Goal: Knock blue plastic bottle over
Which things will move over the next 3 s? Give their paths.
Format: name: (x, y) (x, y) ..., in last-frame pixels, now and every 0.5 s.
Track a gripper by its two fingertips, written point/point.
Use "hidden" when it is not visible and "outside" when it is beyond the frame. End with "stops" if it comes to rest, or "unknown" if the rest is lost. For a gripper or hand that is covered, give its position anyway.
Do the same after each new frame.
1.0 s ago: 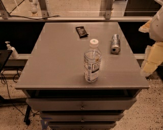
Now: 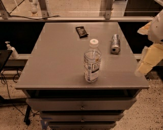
clear plastic bottle with white cap: (92, 62) (92, 62) (92, 62) (91, 62) (88, 60) (81, 54) (77, 46)
robot gripper: (137, 74)/(138, 32) (127, 78)/(132, 38) (108, 81)/(115, 42) (89, 80)/(98, 43) (74, 73)/(85, 39) (68, 64)/(78, 32) (64, 56)/(74, 25)

